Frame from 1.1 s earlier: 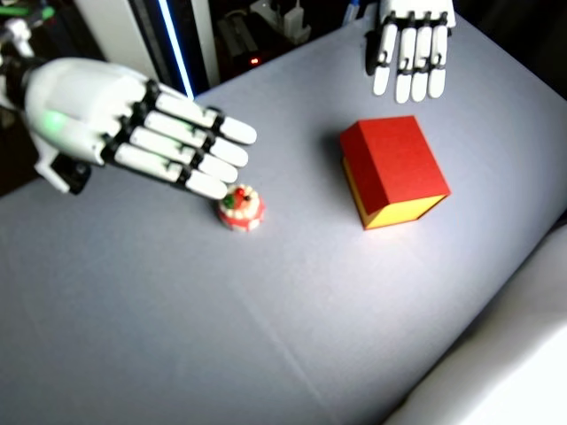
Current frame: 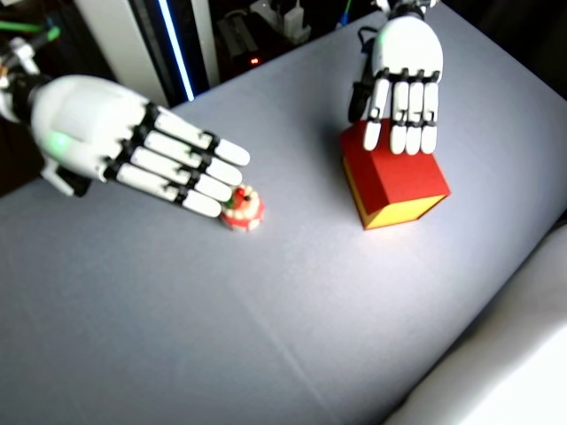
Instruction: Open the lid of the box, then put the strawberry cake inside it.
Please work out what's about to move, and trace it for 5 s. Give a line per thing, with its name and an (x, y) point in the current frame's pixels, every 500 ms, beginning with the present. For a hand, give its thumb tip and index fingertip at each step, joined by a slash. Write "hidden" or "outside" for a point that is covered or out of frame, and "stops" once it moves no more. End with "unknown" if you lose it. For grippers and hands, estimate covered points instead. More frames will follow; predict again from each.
red and yellow lidded box: (393, 173) (393, 173) (395, 178) (404, 182) (417, 175) (414, 181) (411, 185) stops
left robot hand: (190, 133)/(248, 158) (189, 133)/(246, 161) (190, 133)/(247, 162) (191, 135)/(245, 164) (192, 136)/(244, 167) (193, 137)/(244, 168) (200, 145)/(250, 172) (225, 176)/(276, 190) (248, 188)/(294, 208) (300, 171)/(342, 190) (352, 154)/(391, 171)
right robot hand: (353, 120)/(369, 148) (351, 130)/(376, 166) (347, 138)/(377, 178) (376, 124)/(426, 148) (417, 87)/(511, 103) (438, 91)/(530, 96) (442, 91)/(521, 91) (391, 79)/(421, 95) (378, 75)/(403, 102) (371, 74)/(392, 101) (364, 73)/(381, 100)

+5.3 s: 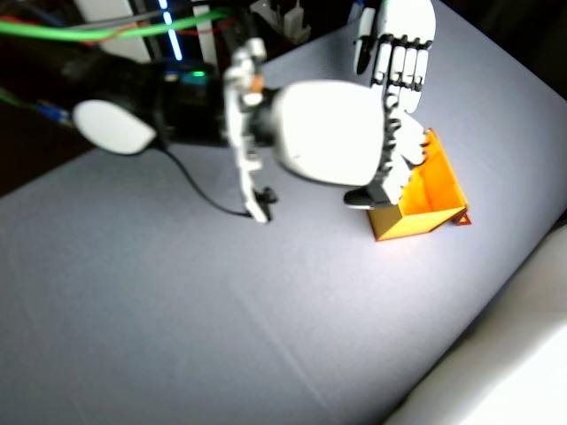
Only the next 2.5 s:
small strawberry cake: hidden (411, 166) (414, 181) (409, 198) stops
left robot hand: (384, 144)/(420, 160) (411, 146)/(449, 155) (414, 154)/(455, 160) (404, 141)/(478, 137) (322, 125)/(395, 125) (273, 115)/(346, 119)
right robot hand: (360, 73)/(374, 100) (352, 78)/(369, 105) (352, 80)/(366, 109) (352, 78)/(368, 107) (359, 70)/(380, 98) (363, 66)/(388, 92)

